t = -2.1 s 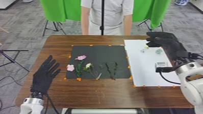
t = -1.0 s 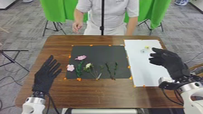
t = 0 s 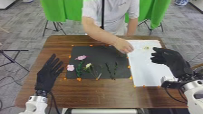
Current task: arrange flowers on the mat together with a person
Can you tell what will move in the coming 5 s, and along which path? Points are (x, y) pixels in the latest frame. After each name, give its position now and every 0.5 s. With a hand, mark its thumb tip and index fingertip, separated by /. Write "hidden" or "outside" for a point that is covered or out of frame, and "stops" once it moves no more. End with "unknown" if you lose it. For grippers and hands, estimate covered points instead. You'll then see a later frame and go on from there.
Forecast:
small light blue flower: (132, 50) (102, 63) (97, 66) stops
left black-gloved robot hand: (47, 64)/(55, 54) (47, 65)/(55, 55) (47, 65)/(55, 55) (46, 65)/(54, 55) (46, 65)/(54, 55) (47, 66)/(55, 56) (48, 66)/(56, 56) (48, 65)/(56, 55) (49, 65)/(57, 55) (50, 65)/(58, 55) (51, 65)/(59, 55)
right black-gloved robot hand: (164, 54)/(153, 48) (162, 53)/(152, 48) (160, 52)/(150, 47) (156, 52)/(149, 44) (150, 53)/(148, 40) (149, 53)/(149, 39) (153, 53)/(153, 42) (156, 53)/(157, 45) (150, 55)/(151, 48) (131, 57)/(130, 51) (112, 60)/(108, 53)
human hand on the left: (131, 48)/(133, 50) (103, 59)/(101, 62) (92, 47)/(89, 50) (86, 32)/(83, 35) outside outside outside outside outside outside outside

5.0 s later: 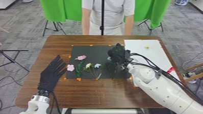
left black-gloved robot hand: (51, 65)/(59, 55) (52, 65)/(60, 55) (52, 65)/(61, 55) (52, 65)/(61, 55) (51, 65)/(59, 55) (49, 65)/(57, 55) (47, 65)/(56, 55) (48, 65)/(56, 55) (47, 65)/(56, 55) (46, 66)/(55, 56) (45, 66)/(53, 56)
right black-gloved robot hand: (112, 60)/(108, 53) (114, 61)/(110, 54) (112, 62)/(109, 55) (113, 62)/(109, 54) (133, 60)/(127, 52) (154, 58)/(144, 51) (171, 56)/(158, 49) (170, 56)/(158, 50) (168, 56)/(156, 50) (165, 55)/(154, 49) (163, 54)/(151, 48)
human hand on the left: outside outside outside outside outside outside outside (135, 32)/(134, 35) (144, 46)/(143, 49) (125, 42)/(123, 45) (106, 38)/(104, 40)

